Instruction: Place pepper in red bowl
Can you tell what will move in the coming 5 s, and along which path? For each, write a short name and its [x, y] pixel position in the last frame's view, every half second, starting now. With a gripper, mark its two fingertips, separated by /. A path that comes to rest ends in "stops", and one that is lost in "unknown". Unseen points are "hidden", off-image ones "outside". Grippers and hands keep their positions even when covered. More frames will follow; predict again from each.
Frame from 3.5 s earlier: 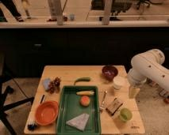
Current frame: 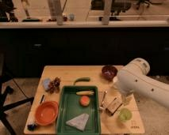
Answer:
robot's right gripper: [125, 104]/[114, 85] [121, 95]/[113, 77] [113, 90]/[106, 73] [105, 86]/[99, 69] [99, 82]/[94, 66] [97, 83]/[93, 67] [96, 83]/[93, 68] [94, 83]/[92, 68] [90, 83]/[88, 68] [86, 83]/[84, 69] [85, 84]/[83, 70]

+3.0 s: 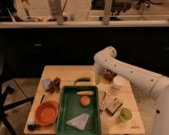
robot's right gripper: [96, 83]/[93, 68] [94, 83]/[92, 68] [90, 83]/[88, 68] [86, 83]/[84, 69] [85, 84]/[83, 70] [85, 84]/[82, 71] [85, 85]/[82, 71] [84, 85]/[82, 72] [84, 85]/[81, 73] [84, 84]/[82, 71] [86, 85]/[84, 72]

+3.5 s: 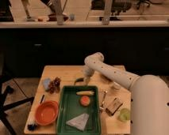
green chili pepper: [82, 80] [82, 79] [82, 79] [82, 79] [82, 78] [82, 78] [81, 77] [81, 77] [81, 76] stops
robot's right gripper: [84, 85]/[82, 72] [84, 85]/[81, 73] [84, 84]/[82, 71] [86, 85]/[84, 72] [86, 86]/[84, 73] [85, 84]/[84, 76] [85, 80]/[85, 79] [85, 79]/[85, 78] [85, 78]/[84, 77] [84, 77]/[84, 76] [84, 75]/[83, 74]

